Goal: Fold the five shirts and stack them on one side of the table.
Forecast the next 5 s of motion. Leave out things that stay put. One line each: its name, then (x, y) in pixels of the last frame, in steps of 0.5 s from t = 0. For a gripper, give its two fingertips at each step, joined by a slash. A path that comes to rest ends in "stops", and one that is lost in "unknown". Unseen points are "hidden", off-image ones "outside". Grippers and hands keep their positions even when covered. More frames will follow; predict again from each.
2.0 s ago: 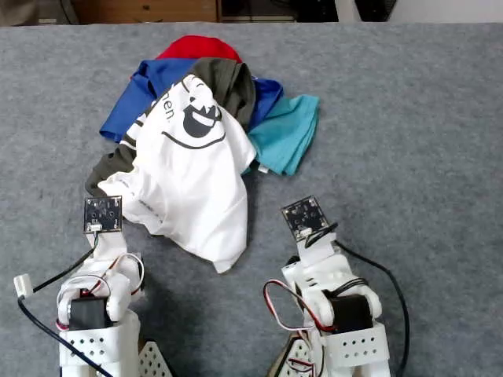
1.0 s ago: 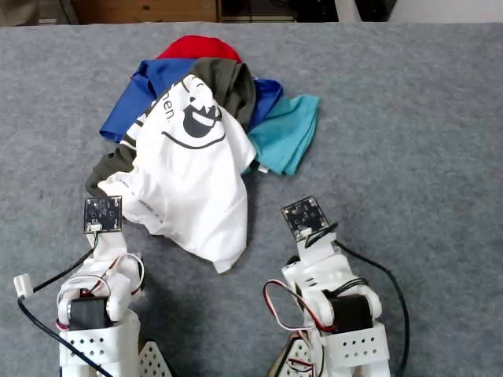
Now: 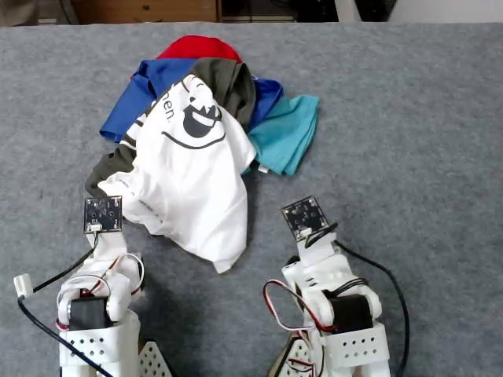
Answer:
white printed shirt: (186, 174) (186, 174) (186, 174) (186, 174) (186, 174) (186, 174) (186, 174) (186, 175) (186, 175) (186, 176) (222, 152)
right gripper: (292, 259)/(311, 253) (292, 259)/(311, 253) (292, 259)/(311, 253) (292, 259)/(311, 253) (292, 259)/(311, 253) (289, 246)/(309, 240) (280, 215)/(304, 209) (257, 198)/(282, 190) (225, 192)/(250, 180) (193, 187)/(217, 170) (230, 154)/(255, 142)

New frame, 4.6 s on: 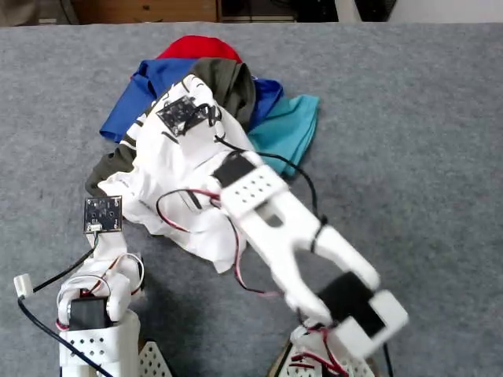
white printed shirt: (186, 176) (231, 147) (277, 117) (322, 88) (385, 140) (379, 187) (368, 199) stops
right gripper: (187, 185)/(211, 168) (241, 147)/(266, 136) (296, 108)/(322, 103) (350, 69)/(377, 71) (403, 134)/(421, 138) (372, 181)/(383, 182) (343, 199)/(359, 198) (340, 204)/(361, 202) (340, 200)/(364, 198) (342, 193)/(369, 192) (346, 186)/(374, 186)

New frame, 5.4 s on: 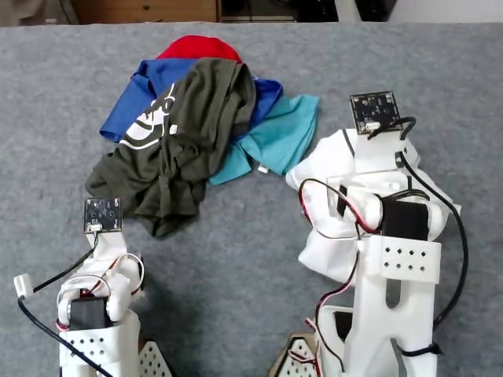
dark olive shirt: (177, 145) (177, 145) (178, 145) (178, 145) (179, 143) (163, 138) (77, 152) (41, 161) (42, 165) stops
blue shirt: (190, 102) (190, 102) (190, 102) (190, 102) (190, 102) (190, 102) (190, 102) (190, 102) (190, 102) (193, 104) (124, 88)
teal shirt: (251, 137) (251, 137) (251, 137) (251, 137) (251, 137) (251, 137) (251, 137) (251, 137) (251, 137) (251, 137) (154, 139)
left gripper: (110, 255)/(137, 256) (93, 212)/(120, 210) (75, 168)/(103, 163) (115, 150)/(151, 150) (146, 152)/(160, 154) (110, 141)/(116, 142) outside outside (140, 96)/(177, 95) (179, 132)/(198, 134) (83, 98)/(90, 97)

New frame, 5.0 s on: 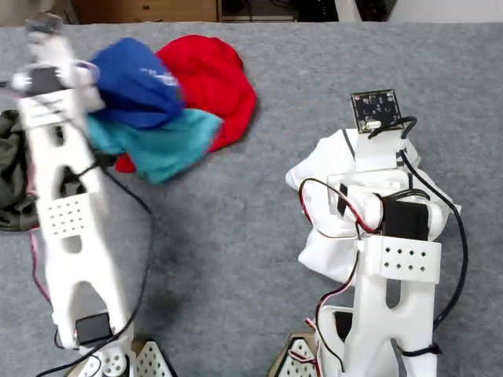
blue shirt: (124, 88) (60, 101) (22, 109) stops
teal shirt: (154, 139) (82, 148) (40, 153) stops
red shirt: (195, 104) (195, 104) (195, 104) (194, 104) (176, 98) (122, 102) (50, 134) stops
left gripper: (83, 98)/(90, 97) outside outside (125, 113)/(154, 113) (120, 119)/(131, 119) (61, 94)/(68, 93) outside outside (53, 170)/(83, 160) (63, 182)/(92, 175) (79, 203)/(107, 199)
right gripper: (341, 190)/(369, 188) (339, 192)/(367, 189) (338, 192)/(366, 189) (338, 192)/(366, 189) (338, 192)/(367, 189) (339, 191)/(367, 188) (339, 191)/(367, 188) (318, 197)/(346, 192) (306, 200)/(334, 193) (303, 201)/(331, 193) (302, 201)/(330, 193)

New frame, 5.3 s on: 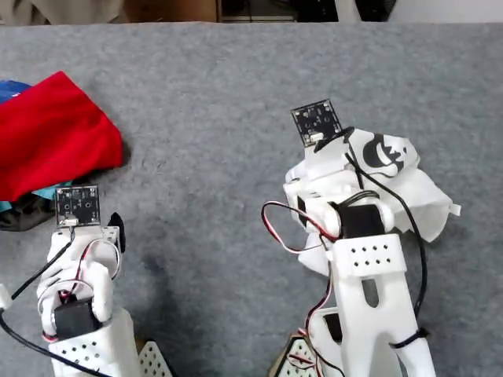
white printed shirt: (369, 198) (369, 198) (369, 198) (369, 198) (369, 198) (364, 200) (323, 198) (277, 199) (278, 209) (297, 216) (314, 217)
left gripper: (88, 216)/(116, 214) (102, 228)/(129, 227) (107, 230)/(133, 230) (108, 229)/(135, 230) (108, 229)/(135, 230) (108, 229)/(135, 230) (108, 229)/(135, 230) (108, 229)/(135, 230) (109, 230)/(135, 231) (107, 234)/(133, 234) (97, 241)/(123, 240)
right gripper: (301, 201)/(329, 193) (300, 204)/(329, 196) (300, 203)/(329, 195) (300, 202)/(329, 194) (296, 198)/(323, 190) (300, 181)/(316, 177) (283, 164)/(291, 161) (257, 161)/(265, 158) (277, 170)/(285, 167) (325, 177)/(335, 173) (351, 183)/(366, 173)

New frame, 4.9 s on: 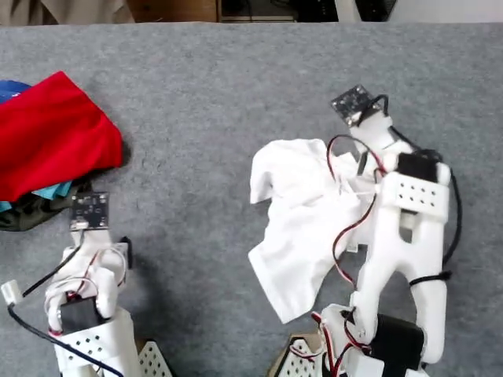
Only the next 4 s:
white printed shirt: (314, 217) (313, 217) (312, 217) (311, 217) (305, 198) (302, 192) stops
left gripper: (99, 240)/(126, 239) (88, 249)/(114, 246) (77, 258)/(102, 254) (66, 267)/(90, 262) stops
right gripper: (357, 177)/(373, 168) (329, 206)/(342, 194) (301, 235)/(312, 220) (273, 264)/(281, 247) (258, 195)/(263, 185) (247, 181)/(255, 166) (236, 194)/(245, 171) (222, 238)/(225, 216) (219, 237)/(222, 217)

